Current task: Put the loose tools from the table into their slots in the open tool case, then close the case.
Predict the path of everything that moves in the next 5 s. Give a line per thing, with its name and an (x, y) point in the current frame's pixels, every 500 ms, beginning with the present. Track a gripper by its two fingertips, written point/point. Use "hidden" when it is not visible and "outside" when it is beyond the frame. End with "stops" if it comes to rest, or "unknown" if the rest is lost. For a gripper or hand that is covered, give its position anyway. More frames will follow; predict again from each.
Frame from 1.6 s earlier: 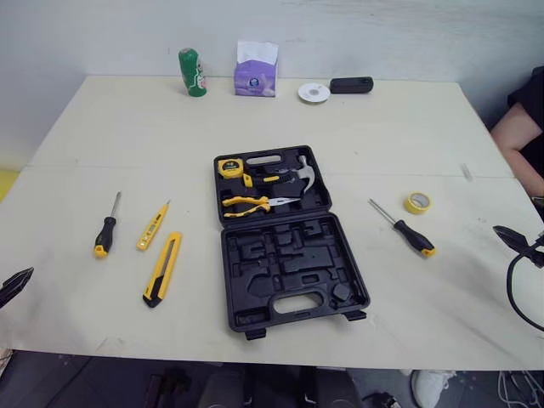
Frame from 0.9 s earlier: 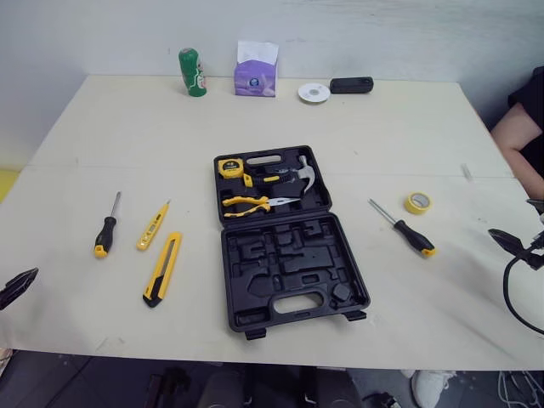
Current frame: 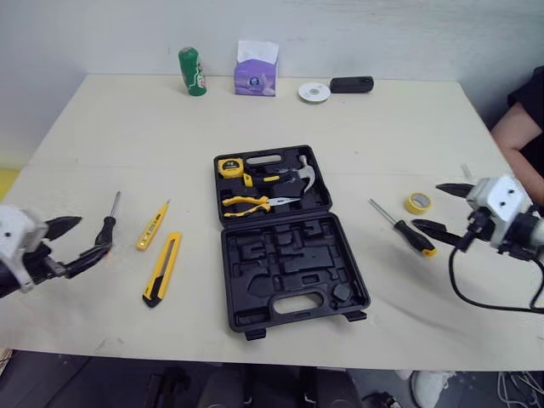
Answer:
black tool case: (285, 238) (286, 238) (287, 237) (290, 239) (294, 247) (298, 260) (298, 263) (295, 263) (291, 263) (286, 263) (286, 263)
black and yellow flathead screwdriver: (107, 229) (109, 227) (110, 226) (114, 223) (120, 220) (124, 218) (123, 219) (120, 221) (114, 224) (106, 228) (105, 228)
black and yellow Phillips screwdriver: (407, 231) (408, 232) (410, 232) (413, 234) (417, 236) (421, 238) (420, 238) (418, 236) (413, 234) (405, 231) (405, 230)
yellow voltage tester pen: (153, 227) (155, 226) (156, 224) (160, 222) (165, 220) (169, 218) (168, 219) (165, 220) (159, 223) (152, 226) (151, 226)
left gripper: (82, 218)/(111, 245) (147, 224)/(163, 239) (212, 229)/(214, 234) (225, 226)/(226, 231) (236, 226)/(236, 232) (242, 232)/(242, 237) (229, 228)/(231, 236) (194, 210)/(202, 228) outside outside outside
right gripper: (435, 186)/(411, 222) (388, 195)/(376, 215) (342, 205)/(341, 209) (342, 211)/(341, 215) (347, 224)/(347, 229) (356, 241)/(356, 246) (372, 241)/(370, 250) (410, 232)/(404, 251) outside outside (515, 217)/(493, 247)

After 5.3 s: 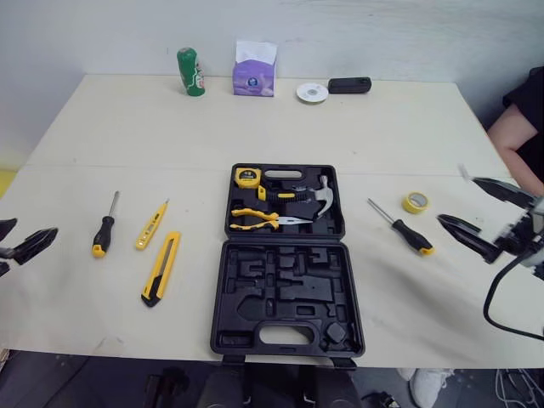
black and yellow flathead screwdriver: (105, 228) (112, 224) (111, 224) (111, 224) (169, 202) (226, 180) (266, 228) (282, 247) (279, 249) (277, 250) (275, 249)
black and yellow Phillips screwdriver: (405, 230) (412, 233) (411, 233) (411, 233) (413, 234) stops
left gripper: (17, 219)/(58, 229) (66, 224)/(110, 232) (88, 223)/(124, 231) (102, 234)/(120, 237) (156, 209)/(167, 220) (209, 184)/(215, 203) (247, 225)/(247, 239) (266, 242)/(264, 255) (266, 242)/(264, 256) (269, 241)/(266, 260) (275, 239)/(271, 266)
right gripper: (472, 179)/(437, 217) (393, 163)/(375, 216) (386, 178)/(373, 234) (382, 184)/(370, 241) (378, 190)/(368, 247) (375, 196)/(367, 252) (378, 224)/(371, 276) (378, 234)/(369, 283) (377, 233)/(367, 282) stops

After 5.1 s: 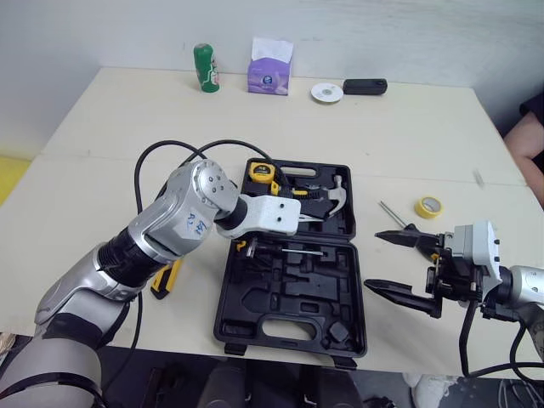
black tool case: (294, 259) (294, 259) (294, 259) (294, 261) (293, 262) (294, 263) (292, 262) (290, 263) (285, 262) stops
black and yellow flathead screwdriver: (275, 249) (275, 249) (275, 249) (275, 251) (275, 253) (276, 254) (273, 252) (270, 254) (266, 253) stops
black and yellow Phillips screwdriver: (416, 235) (416, 235) (416, 235) (415, 236) (413, 237) (413, 240) (413, 237) (413, 236) (405, 232) stops
yellow voltage tester pen: hidden hidden hidden hidden (167, 224) (168, 226) (161, 225) (159, 227) (154, 229) stops
left gripper: (276, 239)/(272, 267) (303, 214)/(288, 239) (284, 241)/(283, 247) (285, 244)/(284, 249) (285, 247)/(284, 251) (286, 250)/(285, 254) (230, 217)/(229, 222) (58, 229)/(94, 244) (0, 266)/(35, 273) (57, 239)/(88, 254) (199, 199)/(212, 242)
right gripper: (375, 235)/(364, 283) (375, 235)/(364, 283) (380, 234)/(367, 280) (381, 237)/(369, 283) (381, 240)/(370, 286) (383, 240)/(371, 285) (443, 223)/(421, 266) outside outside outside (485, 252)/(452, 272)

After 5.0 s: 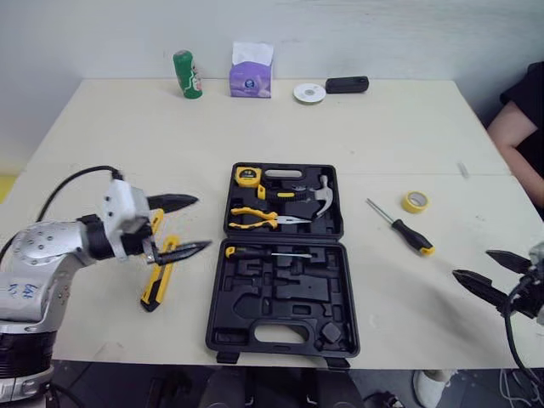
black and yellow Phillips screwdriver: (405, 230) (405, 230) (409, 231) (406, 231) (367, 241) (320, 254) (303, 265) (300, 266) (299, 264) stops
left gripper: (199, 199)/(212, 242) (264, 229)/(263, 281) (270, 233)/(271, 284) (269, 230)/(270, 281) (251, 234)/(251, 284) (229, 240)/(229, 287) (221, 252)/(222, 298) (219, 254)/(220, 301) (217, 255)/(220, 302) (216, 257)/(219, 303) (215, 250)/(221, 295)
right gripper: (485, 252)/(452, 272) (451, 241)/(424, 259) (428, 236)/(404, 255) (420, 236)/(408, 248) (385, 242)/(378, 256) (342, 249)/(340, 267) (320, 260)/(320, 274) (315, 261)/(316, 275) (312, 256)/(317, 281) (310, 249)/(318, 287) (321, 231)/(326, 275)

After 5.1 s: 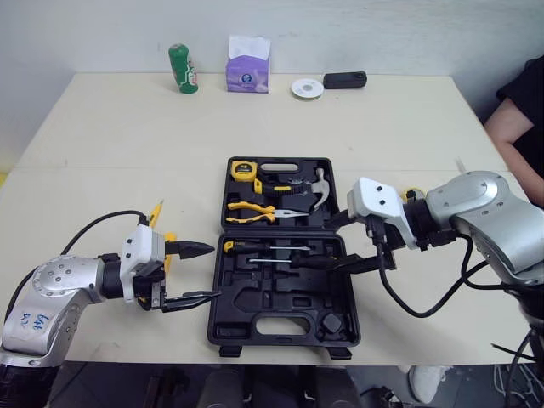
left gripper: (215, 248)/(221, 293) (219, 241)/(229, 286) (219, 244)/(228, 289) (219, 247)/(227, 292) (215, 244)/(223, 288) (182, 238)/(197, 278) (69, 237)/(105, 258) (65, 239)/(102, 256) (61, 241)/(99, 255) (68, 240)/(105, 251) (112, 229)/(144, 242)
right gripper: (324, 227)/(328, 271) (289, 252)/(289, 260) (287, 254)/(287, 262) (286, 256)/(286, 263) (288, 255)/(287, 263) (323, 244)/(316, 258) (454, 204)/(425, 240) (452, 199)/(421, 235) (449, 194)/(418, 231) (432, 190)/(403, 229) (366, 193)/(350, 245)

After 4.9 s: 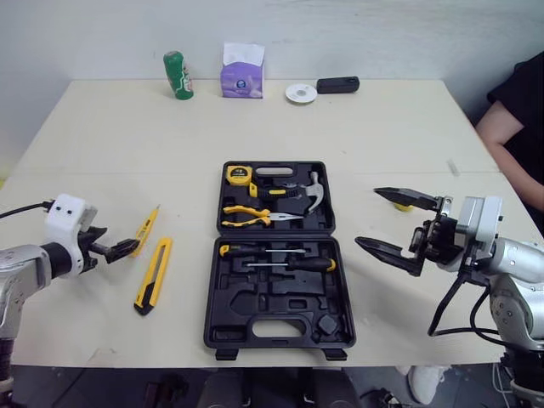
black tool case: (278, 256) (279, 256) (284, 256) (282, 255) (283, 255) (285, 255) stops
black and yellow flathead screwdriver: (258, 251) (260, 250) (265, 249) (264, 249) (264, 249) (267, 249) (269, 248) stops
black and yellow Phillips screwdriver: (295, 264) (296, 264) (302, 264) (300, 264) (300, 264) (303, 264) stops
yellow voltage tester pen: (143, 232) (145, 231) (152, 228) (148, 220) (218, 212) (256, 257) (257, 276) (261, 270) stops
left gripper: (107, 229)/(139, 241) (128, 228)/(154, 241) (143, 224)/(159, 235) (142, 220)/(152, 226) (205, 210)/(209, 225) (244, 249)/(246, 266) (245, 268)/(248, 284) (249, 265)/(253, 278) (253, 265)/(256, 279) (256, 264)/(260, 277) (264, 263)/(268, 278)
right gripper: (373, 190)/(354, 239) (350, 198)/(338, 255) (344, 195)/(332, 254) (343, 196)/(331, 255) (361, 212)/(350, 267) (369, 220)/(357, 273) (369, 224)/(357, 278) (367, 228)/(356, 281) stops

